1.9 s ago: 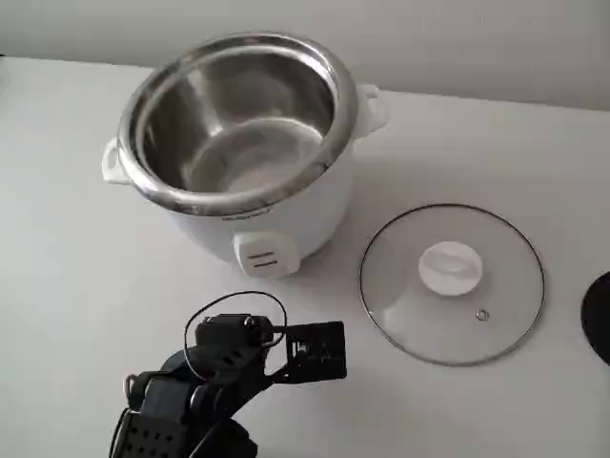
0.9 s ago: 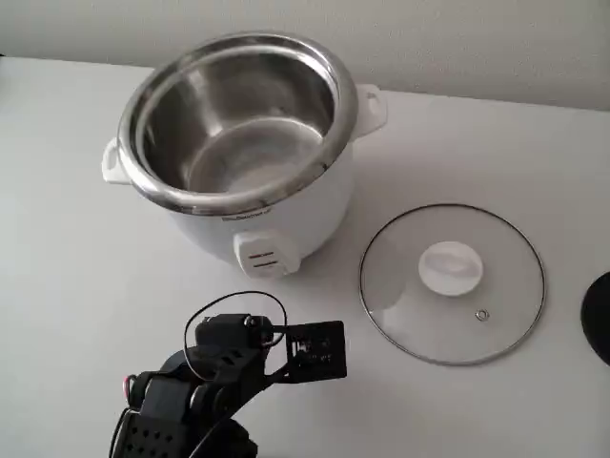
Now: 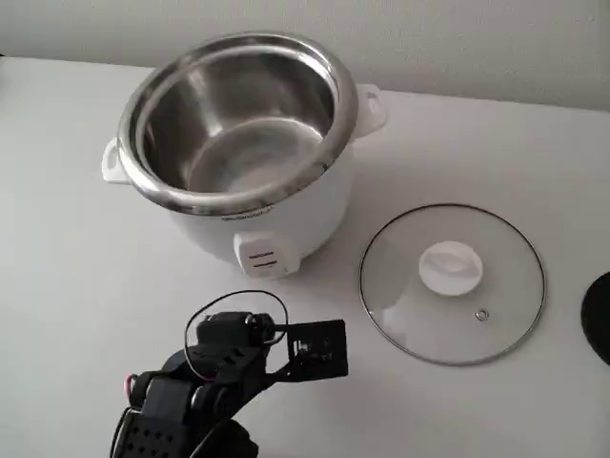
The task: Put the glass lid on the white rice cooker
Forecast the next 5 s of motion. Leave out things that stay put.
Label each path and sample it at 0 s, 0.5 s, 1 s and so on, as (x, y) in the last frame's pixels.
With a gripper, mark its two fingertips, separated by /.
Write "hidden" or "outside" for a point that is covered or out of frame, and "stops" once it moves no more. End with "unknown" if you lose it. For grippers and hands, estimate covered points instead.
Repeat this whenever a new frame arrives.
glass lid with white handle: (453, 284) (453, 284) (453, 284) (453, 284) (453, 284) (453, 286) (465, 277) (475, 249) (447, 187) (386, 97) (298, 87)
gripper: (274, 327)/(274, 327) (342, 303)/(341, 287) (399, 268)/(401, 238) (430, 259)/(437, 231) (452, 252)/(460, 225) (461, 248)/(462, 245) (478, 247)/(478, 246) (491, 172)/(491, 172) (470, 138)/(470, 137) outside outside

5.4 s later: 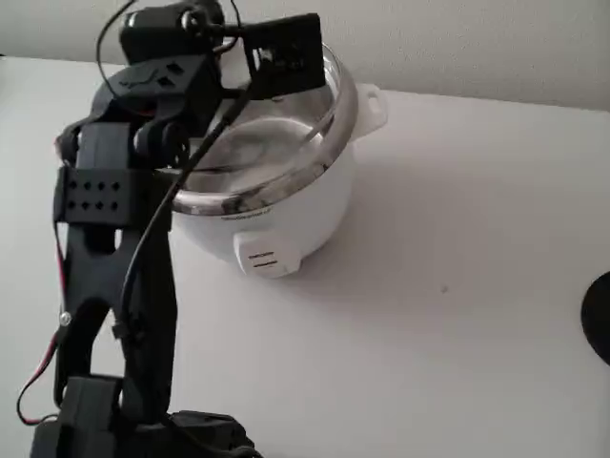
glass lid with white handle: (227, 79) (235, 94) (240, 101) (235, 102) (234, 104) (236, 111) stops
gripper: (211, 5)/(211, 5) (228, 23)/(228, 22) (230, 19)/(230, 19) (223, 42)/(223, 42) (221, 45)/(221, 45) (221, 44)/(221, 44) (220, 59)/(215, 33) (224, 127)/(218, 92) (308, 177)/(305, 149) (311, 283)/(311, 282) (275, 324)/(275, 324)

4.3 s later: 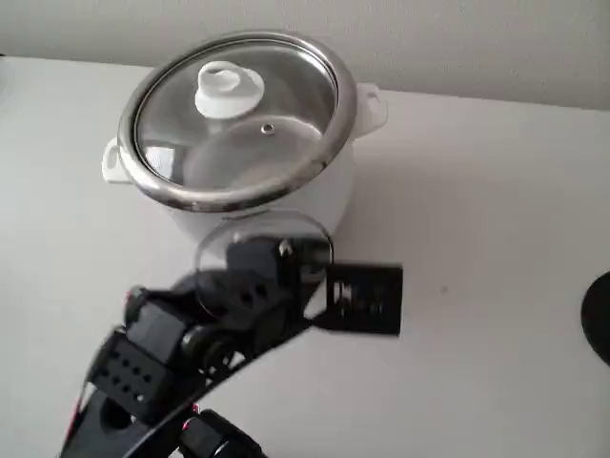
gripper: (330, 255)/(331, 250) (277, 316)/(277, 316) (276, 324)/(276, 324) stops

